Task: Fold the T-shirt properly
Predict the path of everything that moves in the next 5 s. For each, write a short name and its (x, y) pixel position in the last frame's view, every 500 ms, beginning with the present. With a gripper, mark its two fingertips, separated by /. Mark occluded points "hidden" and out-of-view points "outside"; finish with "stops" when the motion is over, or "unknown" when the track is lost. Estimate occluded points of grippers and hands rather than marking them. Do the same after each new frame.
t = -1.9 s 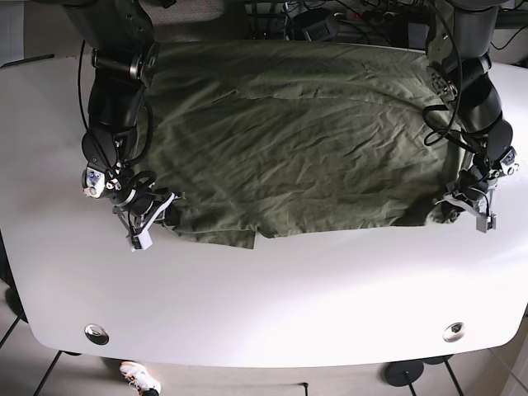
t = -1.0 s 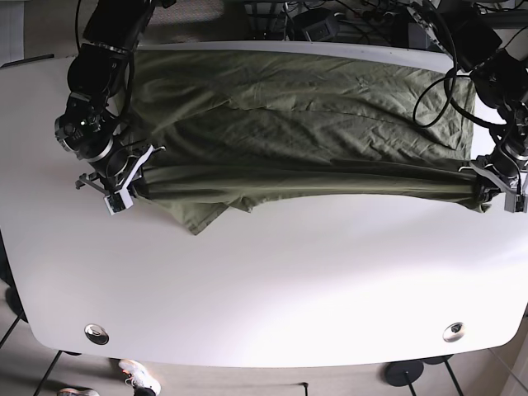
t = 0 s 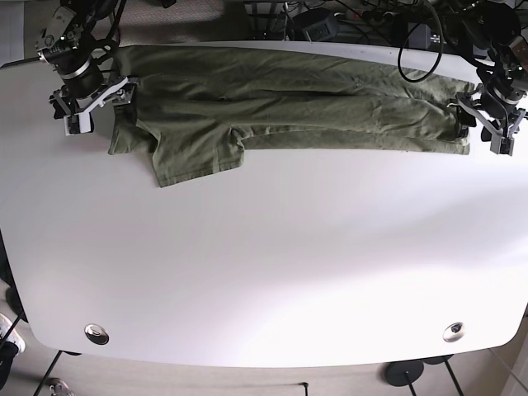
olive green T-shirt: (285, 106) (285, 106) (285, 106) (285, 102) (276, 100) (268, 98) (266, 103) (280, 134) (280, 134) (282, 141) (283, 148)
robot's left gripper: (483, 141)/(461, 138) (459, 139)/(436, 134) (452, 123)/(430, 119) (451, 120)/(430, 117) (454, 116)/(432, 112) (460, 128)/(437, 123) (423, 124)/(406, 121) (448, 133)/(433, 133) (448, 133)/(433, 133) (454, 149)/(440, 150) (486, 141)/(460, 146)
robot's right gripper: (131, 125)/(93, 130) (162, 174)/(132, 180) (183, 170)/(170, 173) (160, 156)/(158, 156) (123, 122)/(121, 122) (121, 126)/(90, 130) (140, 111)/(133, 112) (161, 167)/(154, 169) (144, 135)/(136, 138) (144, 150)/(137, 151) (145, 148)/(138, 150)

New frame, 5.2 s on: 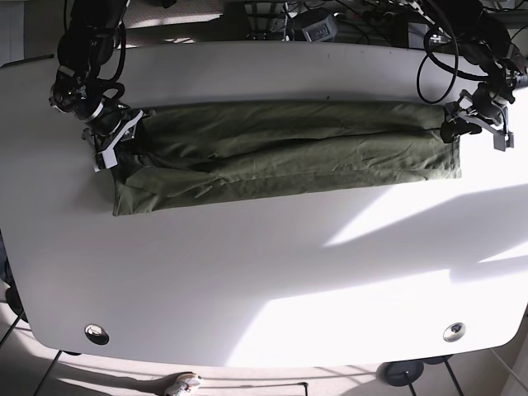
olive green T-shirt: (283, 151) (270, 152) (248, 153) (236, 153) (236, 153) (236, 153) (236, 153) (232, 153) (240, 157) (264, 164) (271, 165)
robot's left gripper: (471, 130)/(449, 137) (437, 142)/(433, 142) (367, 162)/(363, 160) (307, 165)/(302, 163) (281, 174)/(261, 164) (344, 167)/(342, 167) (335, 142)/(333, 141) (333, 141)/(332, 141) (321, 151)/(319, 150) (312, 151)/(310, 151) (311, 151)/(310, 151)
robot's right gripper: (146, 148)/(139, 150) (145, 149)/(138, 150) (147, 148)/(140, 149) (147, 148)/(140, 150) (147, 148)/(139, 150) (104, 162)/(77, 157) (137, 169)/(116, 163) (144, 172)/(141, 172) (156, 167)/(152, 168) (268, 175)/(264, 178) (290, 182)/(269, 192)

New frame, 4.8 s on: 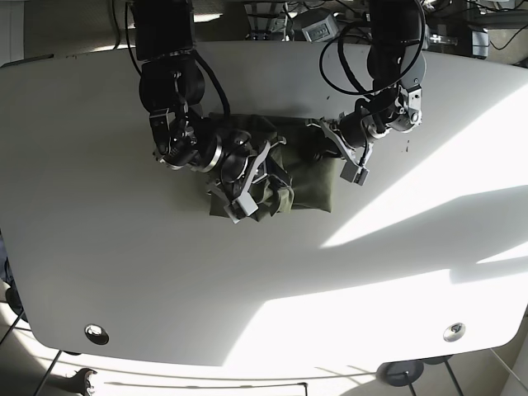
olive green T-shirt: (271, 165) (271, 165) (271, 165) (272, 166) (273, 166) (274, 167) (274, 167) (273, 183) (287, 194) (292, 195) (311, 193)
robot's left gripper: (312, 151)/(310, 151) (313, 153)/(312, 152) (395, 151)/(394, 151) (422, 152)/(421, 152) (403, 147)/(402, 147) (361, 142)/(359, 141) (311, 143)/(310, 142) (332, 186)/(330, 185) (348, 250)/(339, 246) (313, 235)/(292, 229) (321, 194)/(293, 182)
robot's right gripper: (283, 188)/(279, 190) (300, 189)/(265, 207) (346, 170)/(319, 194) (295, 178)/(266, 196) (286, 174)/(273, 180) (275, 217)/(261, 224) (215, 223)/(213, 224) (203, 199)/(201, 199) (230, 157)/(228, 158) (218, 164)/(216, 165) (190, 182)/(188, 183)

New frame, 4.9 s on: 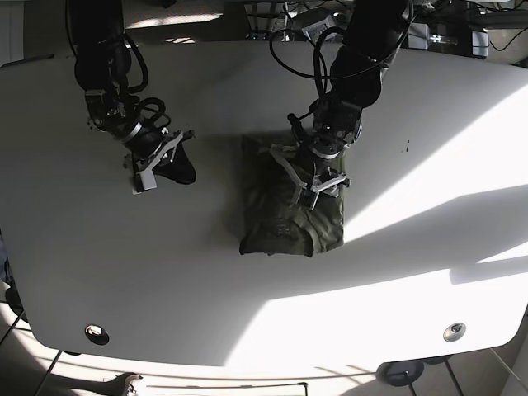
olive green T-shirt: (293, 196) (384, 177) (475, 159) (512, 151) (512, 151) (512, 151) (512, 151) (512, 151) hidden hidden hidden
gray T-shirt with black lettering: hidden hidden hidden hidden hidden hidden (253, 247) (268, 211) stops
robot's left gripper: (308, 202)/(278, 192) (473, 166)/(448, 158) outside/(513, 148) (449, 190)/(420, 182) (378, 62)/(353, 58) outside (366, 0)/(354, 2) (365, 1)/(352, 1) outside (415, 24)/(396, 22) (426, 44)/(397, 41)
robot's right gripper: (190, 182)/(188, 183) (192, 178)/(190, 179) (194, 164)/(192, 165) (145, 151)/(142, 152) (136, 52)/(134, 53) outside (180, 3)/(178, 3) (181, 2)/(179, 2) outside outside (145, 58)/(142, 58)

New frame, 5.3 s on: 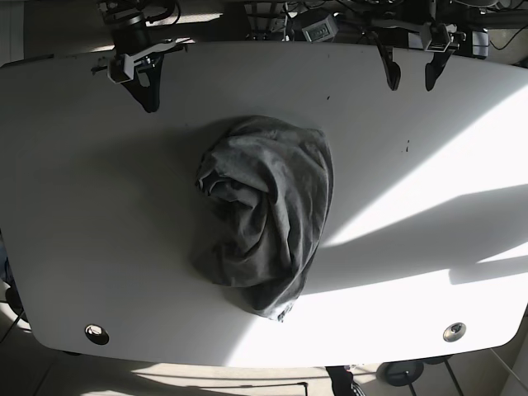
gray T-shirt with black lettering: (268, 211) (268, 211) (268, 211) (282, 209) (290, 203) (294, 194) (296, 187) (258, 208) (207, 236) (202, 240) (197, 245)
robot's left gripper: (429, 80)/(397, 80) (422, 128)/(391, 130) (417, 141)/(387, 143) (421, 145)/(390, 146) (423, 146)/(392, 146) (423, 146)/(392, 146) (423, 145)/(392, 146) (428, 146)/(400, 150) (419, 170)/(387, 174) (359, 211)/(324, 209) (300, 217)/(267, 211)
robot's right gripper: (152, 112)/(149, 113) (163, 183)/(141, 183) (195, 184)/(178, 183) (252, 164)/(250, 164) (314, 102)/(291, 126) (241, 164)/(216, 173) (264, 150)/(248, 156) (174, 198)/(171, 199) (117, 319)/(113, 321) (137, 341)/(134, 343) (126, 330)/(123, 332)

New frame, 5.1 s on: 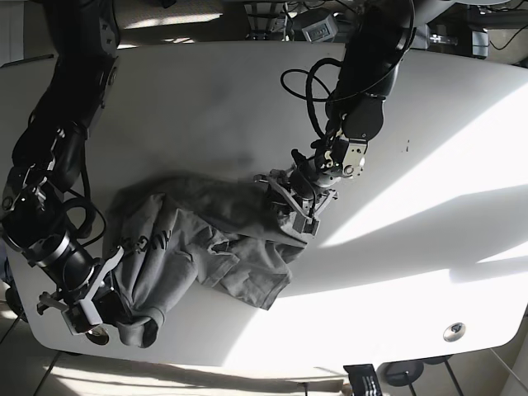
gray T-shirt with black lettering: (196, 246) (205, 262) (213, 279) (240, 298) (262, 287) (262, 212) (268, 186) (269, 175) (269, 167) stops
robot's left gripper: (287, 206)/(274, 203) (308, 219)/(307, 219) (361, 310)/(360, 310) outside (450, 340)/(449, 340) (453, 185)/(452, 185) (466, 150)/(465, 150) (473, 138)/(457, 141) (468, 155)/(446, 159) (458, 165)/(436, 168) (459, 165)/(437, 167)
robot's right gripper: (127, 323)/(124, 325) (110, 323)/(107, 324) (74, 373)/(70, 374) outside (81, 295)/(78, 295) (86, 157)/(84, 157) (91, 125)/(89, 124) (103, 108)/(86, 104) (108, 158)/(82, 156) (105, 179)/(83, 174) (129, 181)/(109, 176)

